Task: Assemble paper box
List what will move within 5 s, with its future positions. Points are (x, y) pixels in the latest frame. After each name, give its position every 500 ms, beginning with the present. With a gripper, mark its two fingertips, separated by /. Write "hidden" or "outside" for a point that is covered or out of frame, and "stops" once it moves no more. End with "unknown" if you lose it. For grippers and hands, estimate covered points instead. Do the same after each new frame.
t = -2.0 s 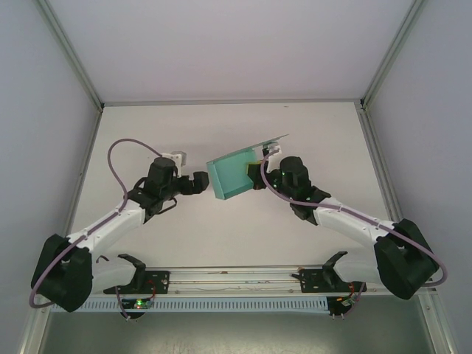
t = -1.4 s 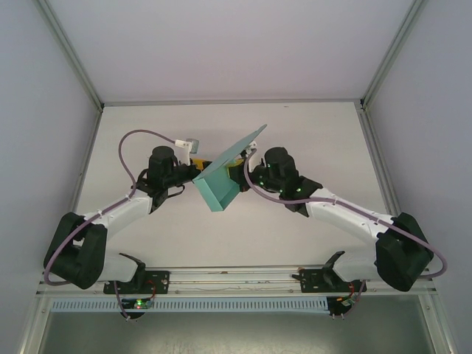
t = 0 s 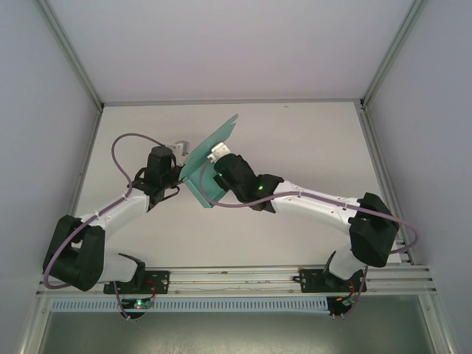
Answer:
teal paper box: (210, 167) (239, 167) (245, 172) (237, 178) (235, 179) (236, 179) (236, 180) (235, 173) (232, 167) (227, 163) (230, 165)
robot's left gripper: (196, 166)/(214, 164) (197, 156)/(216, 159) (170, 168)/(195, 167) (169, 171)/(193, 170) (176, 172)/(200, 174) (203, 157)/(220, 172) (209, 163)/(215, 172) (212, 165)/(213, 165) (213, 152)/(213, 152) (214, 145)/(214, 145) (214, 153)/(214, 153)
robot's right gripper: (224, 162)/(225, 162) (255, 160)/(256, 159) (259, 183)/(261, 183) (252, 190)/(266, 188) (255, 175)/(274, 170) (253, 160)/(262, 140) (256, 166)/(257, 162) (257, 162)/(257, 161) (250, 148)/(251, 148) (246, 149)/(247, 149) (247, 150)/(248, 150)

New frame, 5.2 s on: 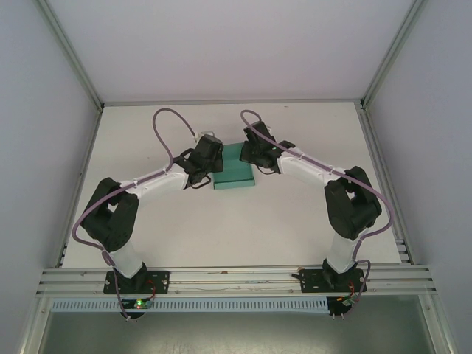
teal paper box: (232, 166) (232, 176) (231, 188) (230, 192) (228, 195) (231, 194) (235, 193) (236, 188) (236, 183) (243, 184) (255, 189)
robot's left gripper: (215, 158)/(215, 158) (213, 176)/(217, 176) (198, 179)/(223, 178) (184, 174)/(208, 166) (200, 193)/(217, 185) (208, 192)/(220, 187) (217, 185)/(221, 183) (216, 184)/(218, 183) (213, 183)/(216, 180) (235, 171)/(253, 195) (238, 183)/(246, 209)
robot's right gripper: (246, 151)/(248, 152) (249, 169)/(250, 169) (248, 174)/(249, 174) (246, 181)/(247, 181) (245, 197)/(250, 195) (247, 206)/(270, 197) (260, 188)/(283, 186) (242, 186)/(259, 191) (236, 180)/(242, 184) (261, 172)/(266, 179) (267, 182)/(270, 191)

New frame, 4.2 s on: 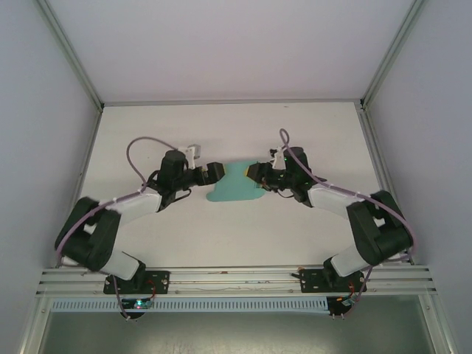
teal paper box: (236, 181) (248, 186) (259, 191) (253, 191) (240, 197) (235, 202) (234, 201) stops
robot's left gripper: (208, 170)/(225, 167) (236, 184)/(248, 211) (241, 185)/(247, 205) (238, 189)/(242, 200) (220, 201)/(222, 211) (218, 201)/(220, 211) (218, 200)/(220, 210) (217, 198)/(219, 208) (217, 198)/(219, 207) (217, 198)/(219, 207) (217, 192)/(224, 208)
robot's right gripper: (245, 172)/(249, 176) (266, 176)/(270, 185) (268, 183)/(271, 193) (270, 169)/(279, 190) (273, 157)/(289, 157) (251, 191)/(261, 177) (254, 188)/(254, 188) (249, 185)/(250, 185) (249, 186)/(250, 186) (250, 190)/(250, 190) (250, 192)/(251, 192)

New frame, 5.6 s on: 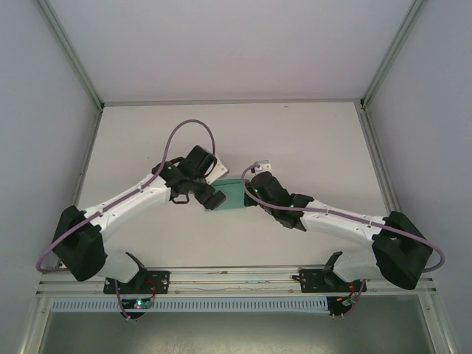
robot's left gripper: (202, 177)/(220, 196) (196, 181)/(205, 187) (198, 185)/(200, 186) (197, 190)/(197, 190) (199, 191)/(199, 191) (201, 190)/(201, 190) (202, 188)/(202, 188) (202, 190)/(202, 190) (203, 193)/(203, 193) (208, 191)/(208, 191) (209, 190)/(209, 190)
robot's right gripper: (247, 185)/(247, 185) (246, 185)/(246, 185) (245, 186)/(245, 186) (241, 190)/(241, 190) (240, 189)/(240, 189) (241, 189)/(241, 189) (242, 188)/(242, 188) (242, 188)/(242, 188) (242, 189)/(243, 189) (241, 186)/(255, 184) (244, 180)/(257, 180)

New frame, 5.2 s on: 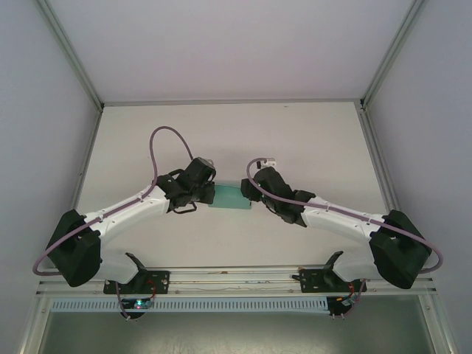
teal paper box: (229, 195) (228, 195) (226, 195) (226, 195) (226, 195) (226, 195) (224, 195) (224, 195) (225, 192) (229, 186) (234, 183)
robot's left gripper: (208, 190)/(211, 191) (202, 197)/(217, 200) (193, 185)/(213, 184) (200, 192)/(212, 190) (206, 193)/(207, 193) (200, 194)/(211, 190) (187, 183)/(211, 179) (156, 176)/(184, 169) (147, 180)/(174, 172) (140, 184)/(167, 176) (138, 185)/(166, 176)
robot's right gripper: (244, 182)/(255, 182) (242, 184)/(253, 185) (242, 184)/(252, 185) (243, 184)/(253, 185) (245, 186)/(247, 186) (242, 184)/(248, 184) (231, 182)/(254, 174) (220, 201)/(222, 174) (225, 202)/(223, 187) (229, 186)/(229, 176) (235, 187)/(235, 169)

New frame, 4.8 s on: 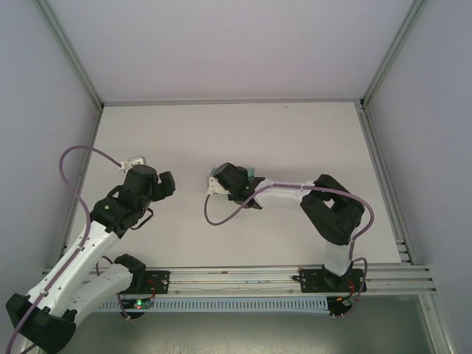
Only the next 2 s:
robot's left gripper: (138, 185)/(165, 176) (139, 185)/(167, 177) (135, 176)/(162, 169) (130, 171)/(155, 166) (135, 168)/(160, 164)
robot's right gripper: (233, 182)/(233, 171) (238, 198)/(240, 173) (258, 181)/(275, 160) (296, 155)/(323, 150) (309, 162)/(334, 162)

